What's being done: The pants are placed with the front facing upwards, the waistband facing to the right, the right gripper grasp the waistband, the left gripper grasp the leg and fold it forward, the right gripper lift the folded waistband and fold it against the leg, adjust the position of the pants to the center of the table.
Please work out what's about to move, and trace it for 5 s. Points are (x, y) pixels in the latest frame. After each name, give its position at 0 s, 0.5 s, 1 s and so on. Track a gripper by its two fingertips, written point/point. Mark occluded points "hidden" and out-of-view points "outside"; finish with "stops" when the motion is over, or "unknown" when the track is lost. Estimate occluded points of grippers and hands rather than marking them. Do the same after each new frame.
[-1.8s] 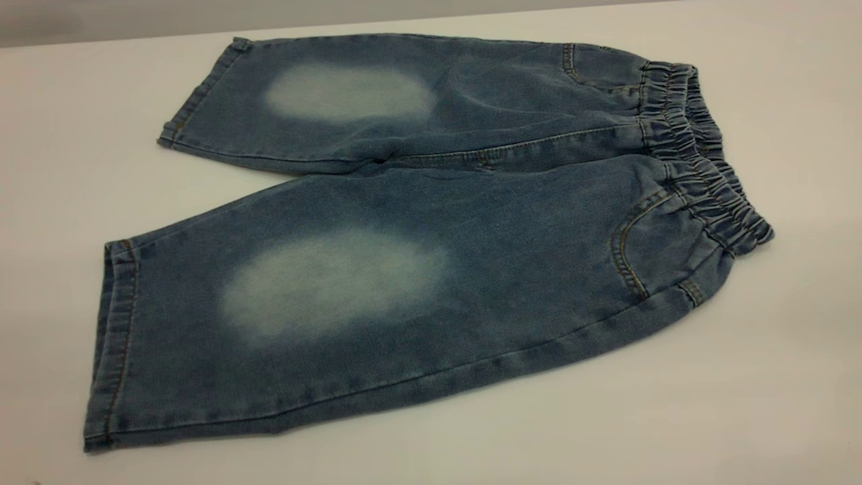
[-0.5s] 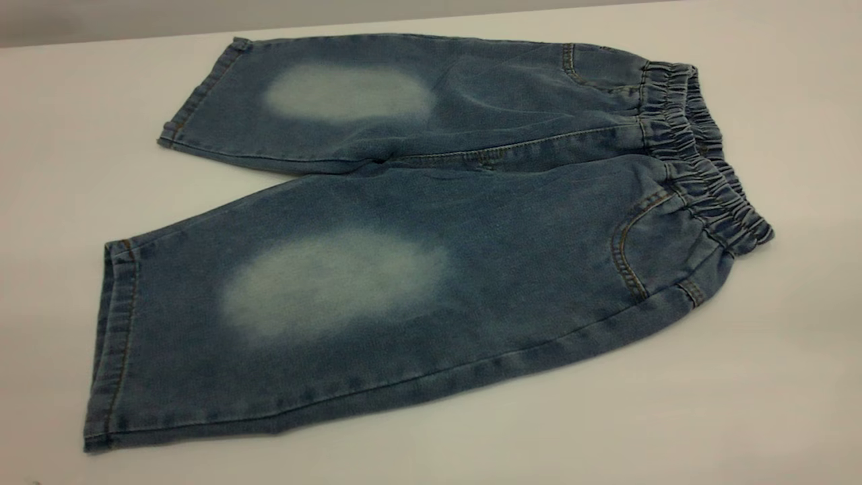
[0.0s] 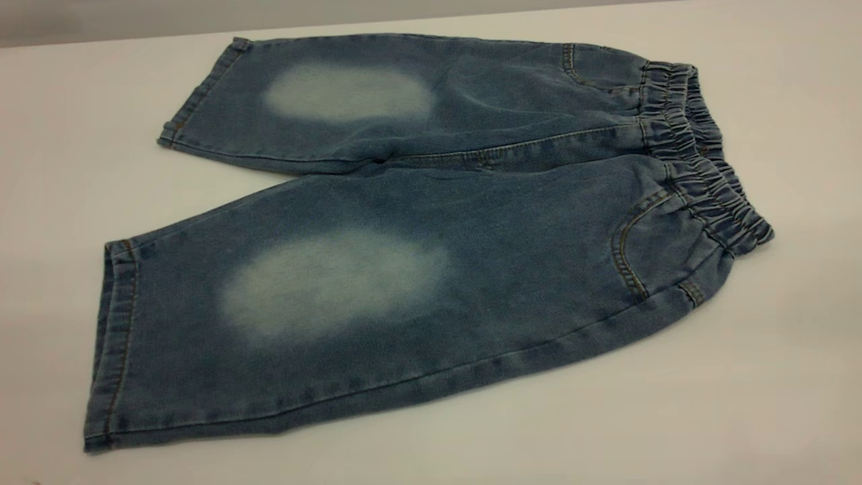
left gripper: outside outside outside outside (36, 63)/(27, 90) (139, 154)/(124, 177) (204, 212)/(186, 233) (218, 224)/(199, 245) stops
right gripper: outside outside outside (832, 137)/(861, 162) outside (757, 193)/(797, 212) (734, 185)/(784, 211) (712, 193)/(778, 233) (719, 197)/(777, 249) (723, 196)/(774, 251) (708, 181)/(753, 243)

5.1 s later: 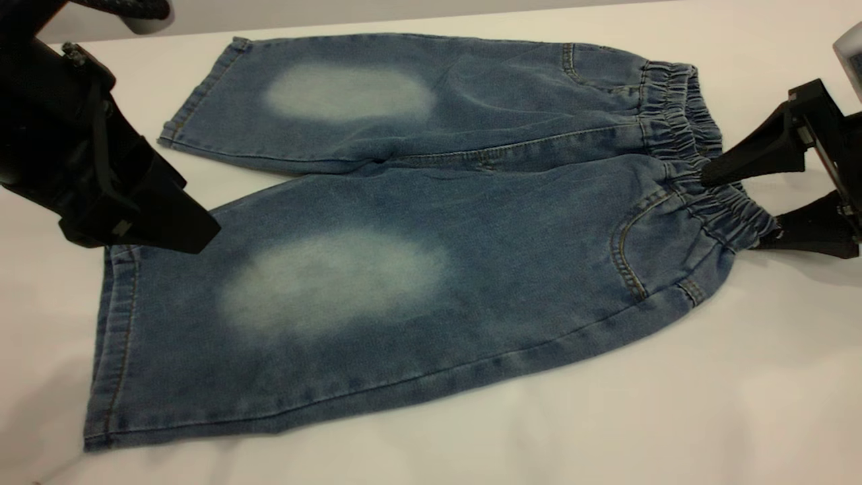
left gripper: (220, 229)/(201, 251) (220, 232)/(201, 253) (221, 300)/(204, 320) (173, 378)/(151, 395) (134, 414)/(89, 430) (121, 423)/(43, 440) (126, 433)/(41, 458) (130, 447)/(52, 473) (131, 454)/(54, 484) (131, 446)/(58, 480) (132, 449)/(59, 479)
right gripper: (703, 176)/(748, 240) (710, 193)/(744, 238) (714, 206)/(733, 230) (713, 203)/(726, 219) (710, 196)/(724, 212) (709, 192)/(722, 208) (708, 190)/(722, 206) (707, 188)/(721, 204) stops

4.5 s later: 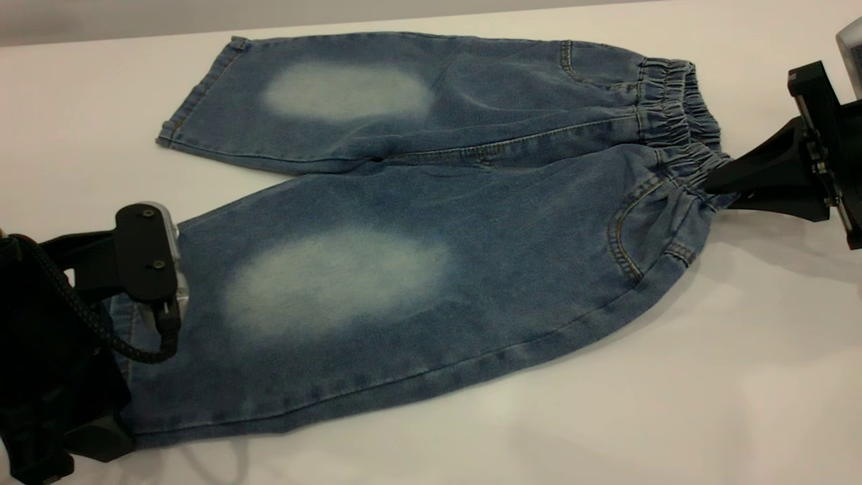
blue denim pants: (407, 224) (407, 224) (407, 224) (407, 224) (406, 224) (402, 227) (408, 232) (431, 244) (437, 268) (438, 218) (448, 178)
left gripper: (131, 446)/(58, 480) (132, 449)/(59, 479) (133, 452)/(61, 479) (133, 454)/(62, 478) (133, 447)/(66, 477) (122, 428)/(64, 461) (115, 344)/(85, 365) (84, 276)/(75, 294) outside (59, 105)/(52, 129) (157, 64)/(146, 81)
right gripper: (704, 185)/(718, 201) (704, 183)/(717, 199) (703, 181)/(717, 198) (703, 179)/(717, 197) (701, 172)/(714, 191) (698, 169)/(712, 187) (707, 198)/(721, 218) (745, 229)/(759, 252) (758, 274)/(775, 299) (760, 226)/(773, 251) (743, 178)/(755, 205)

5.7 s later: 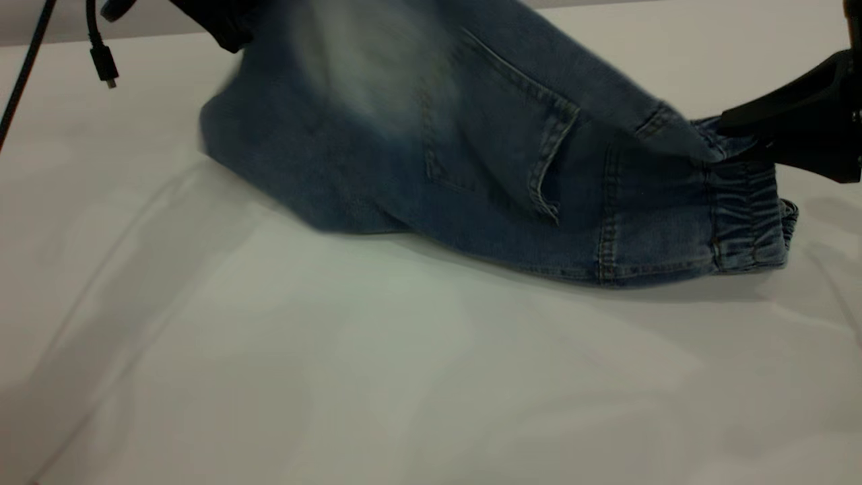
blue denim pants: (465, 137) (465, 141) (478, 150) (481, 154) (476, 156) stops
left gripper: (249, 38)/(236, 50) (247, 44)/(232, 55) (272, 59)/(257, 70) (277, 58)/(263, 69) (281, 53)/(267, 63) (289, 55)/(275, 67) (300, 52)/(286, 65) (304, 51)/(290, 64) stops
right gripper: (718, 125)/(730, 150) (720, 133)/(733, 157) (727, 128)/(735, 155) (719, 70)/(739, 138) (709, 62)/(734, 148) (696, 112)/(729, 196) (679, 177)/(724, 258) (669, 213)/(719, 294) (664, 225)/(713, 311) (676, 234)/(732, 318) (680, 225)/(737, 302)

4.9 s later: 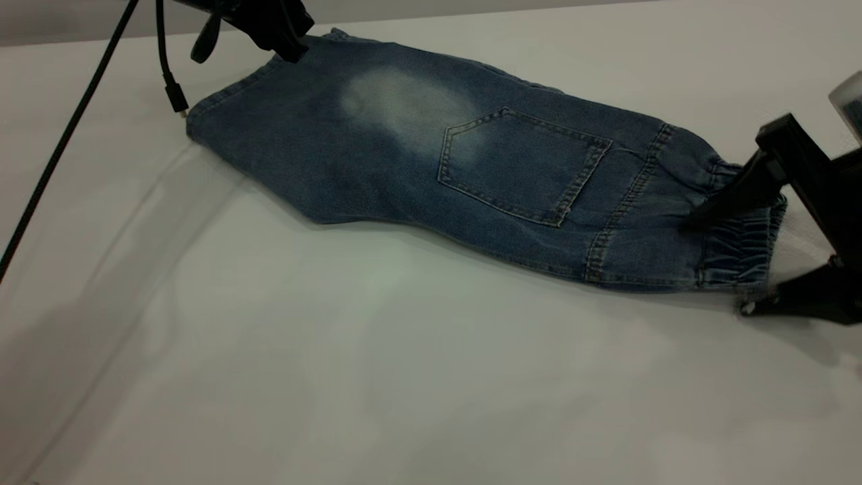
blue denim pants: (475, 160) (475, 160) (470, 154) (462, 147) (460, 146) (459, 145) (455, 144) (443, 134) (435, 116) (448, 116) (458, 122)
left gripper: (308, 48)/(294, 61) (303, 55)/(289, 68) (310, 66)/(298, 81) (325, 51)/(309, 71) (333, 39)/(315, 60) (349, 60)/(338, 76) (356, 77)/(344, 93) (371, 108)/(359, 124) (398, 108)/(381, 129) (442, 125)/(423, 146) (466, 141)/(449, 157)
right gripper: (679, 226)/(738, 307) (686, 218)/(729, 278) (688, 209)/(714, 230) (679, 183)/(703, 201) (675, 178)/(700, 196) (672, 174)/(697, 192) (665, 165)/(691, 184) (647, 116)/(673, 136) (633, 28)/(660, 49) (609, 0)/(634, 9) (586, 0)/(609, 0)

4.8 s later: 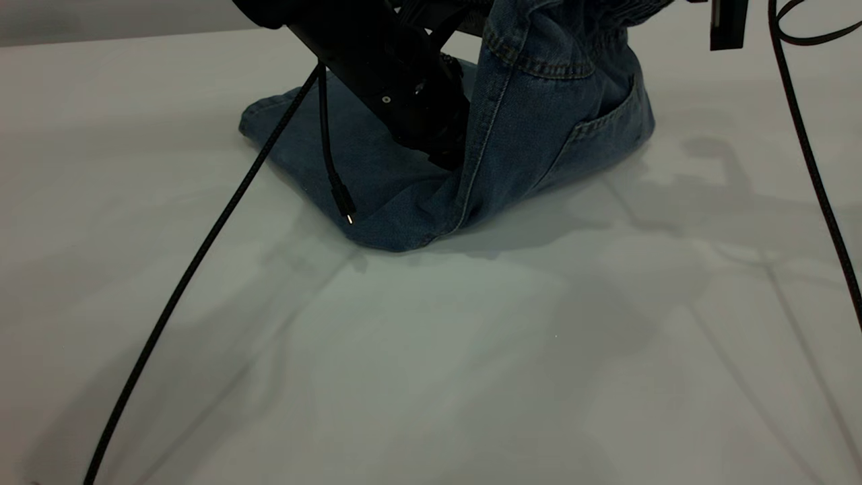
blue denim pants: (461, 124) (453, 120) (453, 120) (420, 105) (412, 108) (411, 115) (411, 117) (410, 118) (374, 116) (368, 127) (368, 128)
left gripper: (471, 151)/(454, 168) (458, 125)/(442, 140) (365, 106)/(354, 123) (381, 113)/(365, 132) (381, 86)/(364, 103) (377, 51)/(360, 67) outside outside outside outside outside
right gripper: (586, 0)/(609, 0) (586, 0)/(609, 0) (583, 0)/(606, 0) outside outside outside outside (375, 0)/(391, 6) (323, 0)/(339, 13) (320, 1)/(335, 26) (318, 33)/(356, 41)

